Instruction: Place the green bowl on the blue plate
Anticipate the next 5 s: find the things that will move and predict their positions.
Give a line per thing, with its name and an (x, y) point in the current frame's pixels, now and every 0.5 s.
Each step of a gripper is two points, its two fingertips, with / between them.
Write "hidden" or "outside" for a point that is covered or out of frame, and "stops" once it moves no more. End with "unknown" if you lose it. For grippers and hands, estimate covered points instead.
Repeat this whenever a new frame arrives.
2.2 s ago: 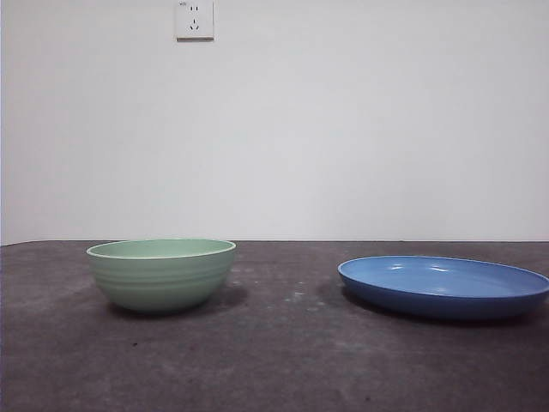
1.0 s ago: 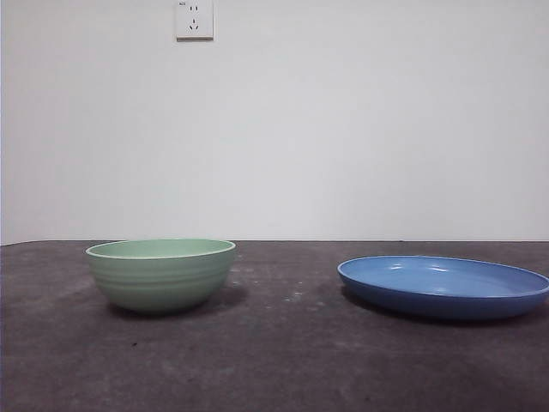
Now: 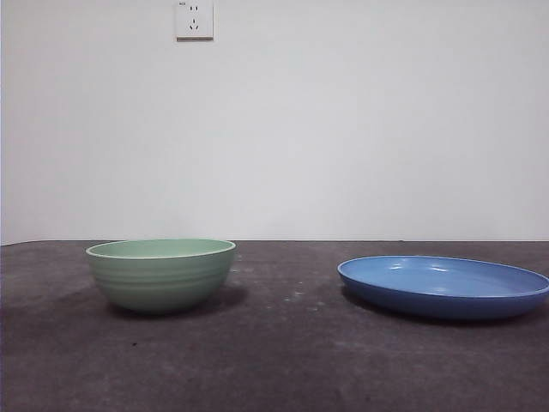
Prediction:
green bowl: (160, 275) (160, 275) (160, 275) (160, 275) (160, 275) (160, 275) (160, 275) (162, 273) (204, 219) (293, 167) (379, 171)
left gripper: outside outside outside (62, 91)/(127, 63) (70, 193)/(136, 171) (81, 258)/(140, 246) (90, 269)/(125, 261) (99, 264)/(114, 262) (144, 213)/(157, 209) (234, 169)/(245, 164) (319, 178)/(328, 173)

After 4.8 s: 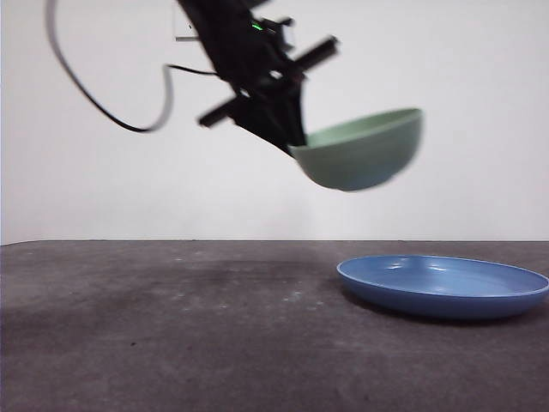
green bowl: (358, 150) (415, 208) (423, 253) (427, 265) stops
left gripper: (298, 159)/(307, 153) (354, 212)/(363, 208) (360, 252)/(369, 248) (356, 247)/(377, 239) (285, 113)/(315, 98) outside (155, 23)/(167, 0) (153, 28)/(165, 0) stops
right gripper: outside outside outside outside outside outside outside outside (542, 171)/(547, 189) (525, 245)/(547, 261) (522, 284)/(538, 291)

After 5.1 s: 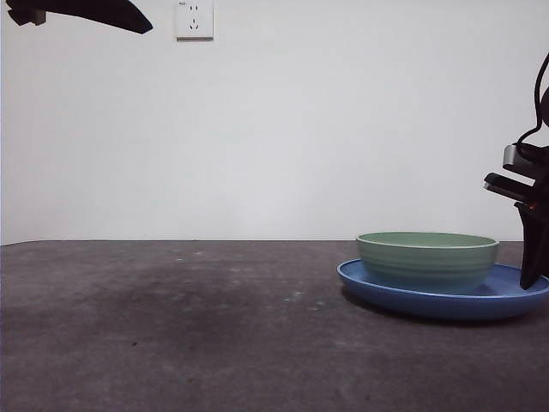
green bowl: (429, 265) (404, 217) (303, 191) (250, 246) (250, 267) stops
blue plate: (444, 287) (423, 239) (315, 216) (263, 271) (265, 289) stops
left gripper: (152, 30)/(165, 0) (152, 30)/(165, 0) (152, 30)/(165, 0) (152, 30)/(165, 0) (152, 30)/(165, 0) (152, 30)/(165, 0) (152, 30)/(165, 0) (153, 25)/(164, 0) (159, 3)/(160, 0) stops
right gripper: (523, 288)/(534, 291) (500, 230)/(508, 234) (395, 214)/(402, 217) (346, 263)/(356, 269) (349, 250)/(371, 264) (379, 133)/(410, 152) (442, 16)/(471, 44) (489, 0)/(510, 13) outside outside outside

